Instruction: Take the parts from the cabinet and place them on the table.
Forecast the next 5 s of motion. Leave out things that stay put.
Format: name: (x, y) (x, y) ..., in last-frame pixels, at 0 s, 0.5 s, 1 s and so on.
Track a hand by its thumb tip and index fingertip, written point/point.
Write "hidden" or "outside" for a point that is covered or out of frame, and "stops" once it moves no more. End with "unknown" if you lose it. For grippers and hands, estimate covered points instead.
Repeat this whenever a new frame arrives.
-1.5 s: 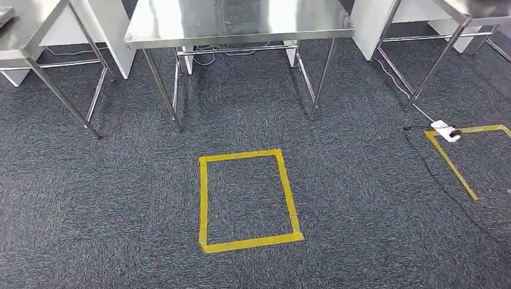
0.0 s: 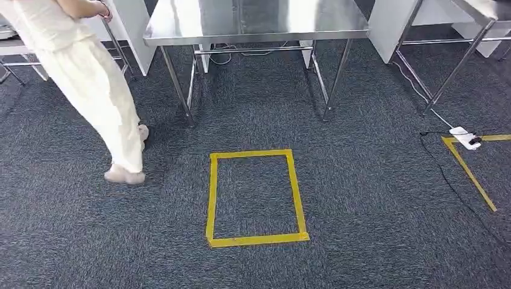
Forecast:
humanoid robot hand: outside outside outside outside outside outside (18, 131)/(38, 135) (48, 117)/(66, 122) (77, 103)/(93, 108) (109, 90)/(123, 97) (143, 79)/(156, 87)

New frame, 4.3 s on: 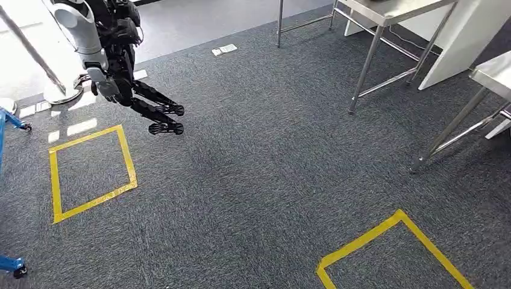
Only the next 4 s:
humanoid robot hand: (95, 94)/(109, 101) (129, 83)/(142, 91) (158, 74)/(169, 83) (191, 69)/(201, 78) (218, 66)/(229, 77) (244, 66)/(254, 78) (275, 67)/(284, 80) (307, 69)/(313, 84) (343, 77)/(348, 93)

